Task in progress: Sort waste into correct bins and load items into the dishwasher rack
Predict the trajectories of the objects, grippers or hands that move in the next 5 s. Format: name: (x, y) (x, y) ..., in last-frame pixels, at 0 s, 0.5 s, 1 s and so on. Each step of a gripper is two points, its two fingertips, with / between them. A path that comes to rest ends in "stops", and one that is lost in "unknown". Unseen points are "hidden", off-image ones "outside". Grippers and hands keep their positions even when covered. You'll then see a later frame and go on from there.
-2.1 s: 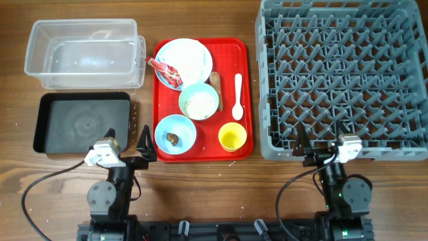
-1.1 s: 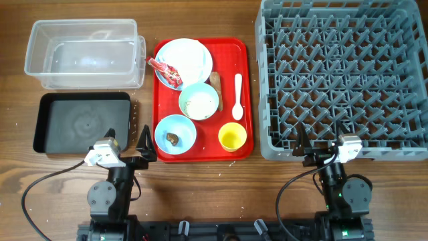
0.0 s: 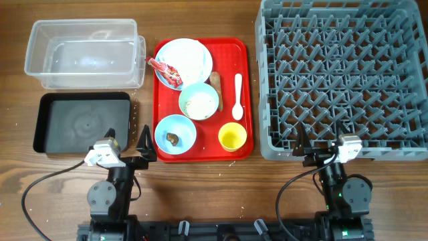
red wrapper: (165, 71) (165, 71) (165, 71) (165, 71) (165, 71) (165, 71) (167, 72) (169, 74) (173, 77) (175, 78) (164, 80)
robot's left gripper: (114, 129)/(146, 126) (114, 129)/(146, 126) (114, 129)/(146, 126) (114, 129)/(146, 126) (114, 129)/(146, 126) (110, 113)/(146, 114) (123, 42)/(160, 37) (162, 45)/(191, 37) (172, 68)/(199, 57) (176, 71)/(193, 64) (181, 52)/(181, 52)
robot's right gripper: (301, 123)/(336, 121) (301, 123)/(336, 121) (301, 123)/(336, 121) (301, 123)/(336, 121) (301, 123)/(336, 121) (309, 117)/(348, 112) (309, 54)/(352, 48) (282, 63)/(315, 62) (282, 68)/(315, 67) stops

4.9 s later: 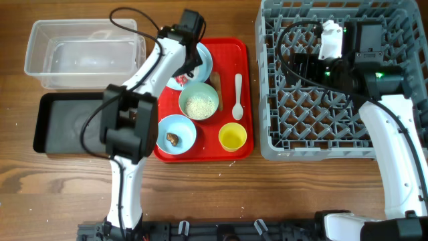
red wrapper: (181, 78) (94, 92) (84, 58) hidden hidden (75, 79) stops
green bowl: (199, 101) (199, 101) (199, 101) (199, 101) (199, 101) (199, 101) (200, 100) (186, 101) (149, 107) (111, 113) (85, 109)
white rice: (199, 106) (199, 106) (199, 106) (199, 106) (199, 106) (199, 107) (200, 107) (187, 110) (150, 122) (114, 134) (90, 137)
robot's left gripper: (184, 67)/(184, 67) (95, 77)/(95, 77) (77, 41)/(77, 41) (88, 59)/(108, 42) (159, 72)/(187, 66) (208, 98)/(229, 100) (215, 105)/(215, 105) (212, 88)/(212, 88) (131, 101)/(131, 101) (109, 107)/(109, 107) (73, 99)/(73, 99)

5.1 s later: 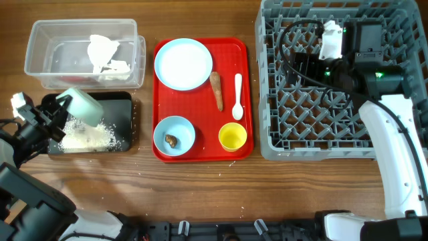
green bowl: (82, 106) (83, 104) (89, 100) (178, 72) (197, 99) (199, 102) stops
light blue bowl: (174, 136) (174, 136) (174, 136) (174, 136) (174, 136) (174, 136) (171, 136) (150, 131) (106, 118) (110, 114) (127, 112)
brown food scrap: (171, 141) (171, 141) (171, 141) (171, 141) (171, 141) (171, 141) hidden (163, 143) hidden hidden hidden
robot's left gripper: (71, 97)/(71, 97) (68, 95)/(68, 95) (81, 89)/(81, 89) (188, 83)/(188, 83) (210, 112)/(213, 114) (192, 121)/(207, 124) (196, 145)/(196, 145) (163, 110)/(163, 110) (102, 106)/(102, 106) (91, 96)/(91, 96) (94, 96)/(94, 96)

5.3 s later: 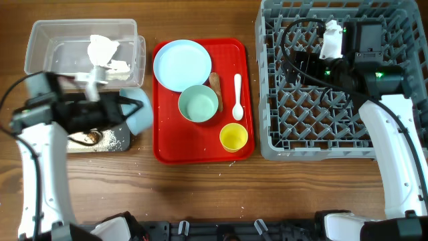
light blue bowl: (136, 110) (168, 136) (180, 141) stops
yellow cup: (233, 137) (233, 137) (233, 137) (233, 137) (232, 142) (220, 105) (193, 83) (191, 68) stops
robot's left gripper: (141, 104)/(141, 104) (190, 138)/(190, 138) (189, 132)/(208, 135) (211, 128)/(228, 132) (223, 136)/(223, 136) (207, 105)/(207, 105) (178, 87)/(178, 87) (177, 72)/(177, 72) (180, 72)/(180, 72) stops
robot's right gripper: (282, 65)/(314, 68) (282, 63)/(314, 66) (281, 64)/(313, 67) (281, 64)/(313, 67) (281, 64)/(313, 68) (275, 62)/(305, 65) (259, 61)/(279, 59) (232, 74)/(235, 60) (206, 79)/(208, 60) (198, 87)/(195, 68) (200, 83)/(197, 68)

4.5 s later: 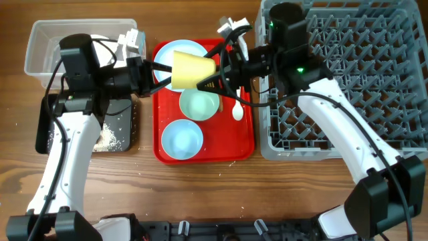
yellow cup: (193, 70) (194, 70) (246, 60) (281, 97) (306, 130) (302, 134) stops
robot's left gripper: (180, 73)/(180, 73) (180, 74)/(180, 73) (178, 73)/(179, 71) (141, 91)/(148, 87) (133, 94)/(142, 88) (132, 94)/(143, 88) (121, 97)/(145, 83) (115, 100)/(141, 83) stops
robot's right gripper: (198, 87)/(195, 68) (200, 83)/(197, 68) (250, 68)/(263, 69) (302, 113)/(325, 116) (297, 126)/(328, 132) (293, 90)/(325, 97) (219, 74)/(240, 73) (214, 98)/(222, 97) (218, 97)/(218, 97) (249, 55)/(249, 55) outside

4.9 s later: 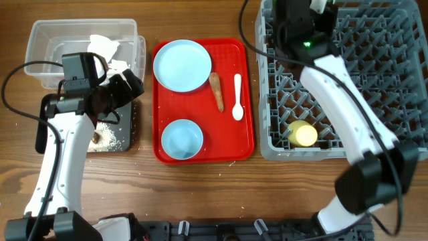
green bowl: hidden hidden (300, 12) (280, 39) stops
light blue bowl: (182, 139) (182, 139) (182, 139) (182, 139) (182, 139) (182, 139) (193, 124) (274, 79) (314, 57) (295, 70) (284, 80)
robot's right gripper: (330, 1)/(330, 1) (310, 7)/(310, 7) (307, 13)/(307, 12) (275, 32)/(296, 16) (231, 75)/(258, 57) (196, 135)/(207, 135) (202, 135)/(202, 135) (321, 69)/(321, 69) (316, 55)/(317, 55) (291, 65)/(296, 61) (246, 59)/(268, 46)

